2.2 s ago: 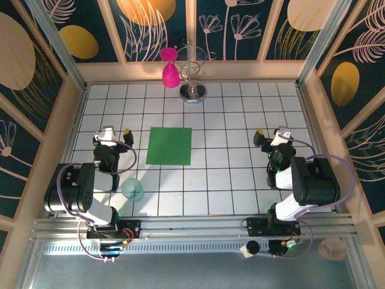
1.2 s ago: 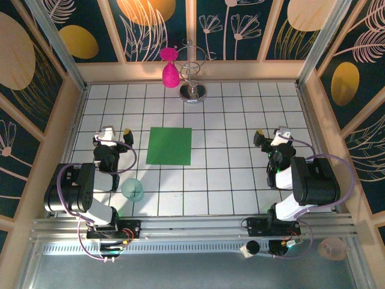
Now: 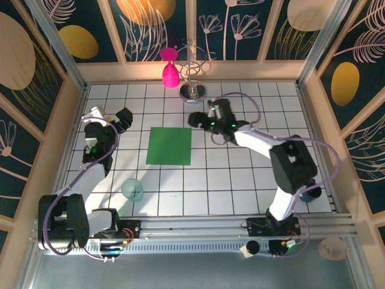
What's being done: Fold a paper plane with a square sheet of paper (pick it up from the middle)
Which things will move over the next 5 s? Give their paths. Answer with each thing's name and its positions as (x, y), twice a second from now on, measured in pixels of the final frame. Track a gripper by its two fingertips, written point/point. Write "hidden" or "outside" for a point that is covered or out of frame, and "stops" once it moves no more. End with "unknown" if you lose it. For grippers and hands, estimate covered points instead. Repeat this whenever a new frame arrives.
green paper sheet: (170, 146) (170, 146) (188, 151) (202, 155) (204, 155) (204, 155) (201, 154) (197, 152) (200, 146) (206, 141) (210, 141)
robot's left gripper: (110, 117)/(125, 109) (119, 119)/(133, 111) (129, 123)/(140, 114) (162, 129)/(176, 122) (189, 148)/(201, 144) (191, 153)/(204, 149) (190, 154)/(203, 149) (189, 153)/(202, 149) (189, 153)/(196, 151) (207, 139)/(210, 137) (206, 141)/(209, 139)
robot's right gripper: (191, 119)/(204, 123) (171, 135)/(181, 138) (188, 141)/(199, 143) (212, 139)/(223, 143) (217, 147)/(224, 151) (217, 151)/(223, 155) (214, 152)/(219, 155) (205, 151)/(209, 154) (211, 145)/(214, 148) (224, 128)/(230, 135) (215, 135)/(219, 140)

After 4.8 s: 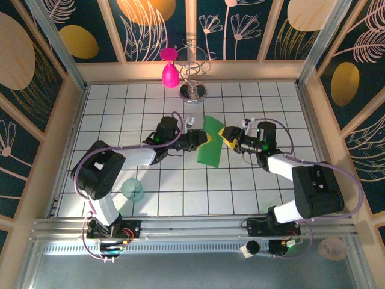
green paper sheet: (211, 141) (208, 141) (202, 146) (196, 151) (192, 153) (188, 154) (188, 157) (190, 159) stops
robot's left gripper: (208, 141)/(210, 139) (203, 141)/(205, 138) (199, 145)/(203, 141) (186, 152)/(195, 147) (177, 152)/(188, 149) (178, 154)/(185, 153) (178, 157)/(182, 155) (179, 162)/(184, 159) (179, 163)/(185, 161) stops
robot's right gripper: (219, 132)/(224, 139) (216, 136)/(218, 139) (212, 139)/(212, 139) (205, 145)/(205, 145) (198, 147)/(198, 147) (195, 147)/(196, 149) (206, 134)/(210, 138) (204, 142)/(209, 146) (203, 145)/(208, 148) (207, 142)/(211, 145) (206, 141)/(211, 144)

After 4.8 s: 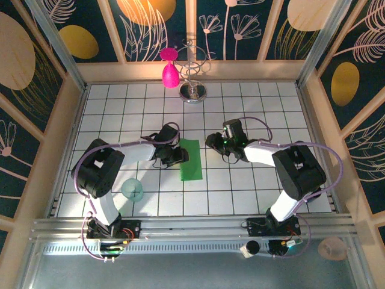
robot's left gripper: (178, 164)/(186, 162) (178, 164)/(186, 162) (178, 164)/(186, 162) (178, 164)/(187, 162) (178, 164)/(187, 162) (178, 164)/(187, 162) (171, 151)/(181, 150) (186, 147)/(189, 146) (187, 155)/(189, 155) (186, 158)/(187, 157) (178, 158)/(179, 158)
robot's right gripper: (206, 142)/(211, 145) (206, 141)/(210, 144) (205, 143)/(209, 146) (196, 147)/(199, 149) (193, 154)/(195, 155) stops

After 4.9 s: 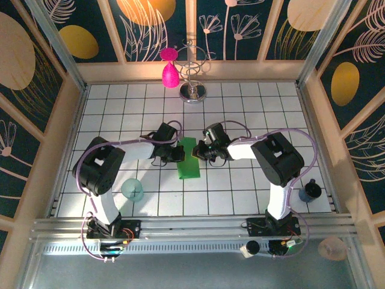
robot's left gripper: (182, 158)/(183, 158) (175, 150)/(176, 150) (186, 154)/(187, 154) (179, 155)/(180, 155) (180, 144)/(181, 144) (180, 150)/(181, 149) (169, 140)/(170, 140) (182, 142)/(182, 142) (167, 136)/(168, 135) (184, 146)/(184, 146) (175, 146)/(175, 145)

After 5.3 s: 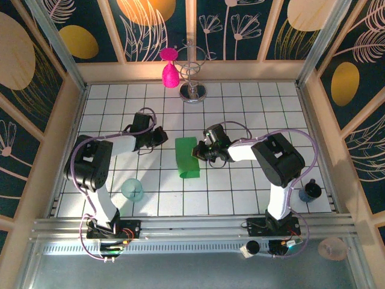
robot's left gripper: (166, 138)/(166, 138) (181, 142)/(181, 142) (166, 135)/(167, 135) (182, 155)/(182, 155) (183, 161)/(184, 161) (172, 166)/(172, 165) (183, 159)/(184, 159) (181, 168)/(181, 168) (170, 177)/(170, 177) (183, 167)/(183, 167) (178, 177)/(178, 177)

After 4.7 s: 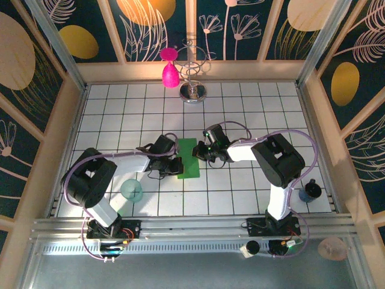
green paper sheet: (187, 158) (187, 158) (188, 157) (189, 157) (190, 156) (191, 155) stops
robot's left gripper: (182, 172)/(182, 172) (176, 178)/(176, 178) (180, 157)/(182, 157) (184, 158)/(189, 156) (188, 156)/(193, 154) (192, 150)/(197, 148) (186, 148)/(190, 146) (185, 150)/(190, 148) (185, 150)/(190, 148) (185, 150)/(190, 148) (185, 146)/(190, 144)
robot's right gripper: (195, 157)/(195, 157) (195, 156)/(195, 156) (194, 149)/(196, 150) (205, 146)/(213, 150) (209, 144)/(215, 149) (210, 149)/(216, 154) (205, 154)/(209, 158) (201, 160)/(206, 164) (198, 164)/(203, 168) (199, 165)/(201, 167) (202, 165)/(202, 166)

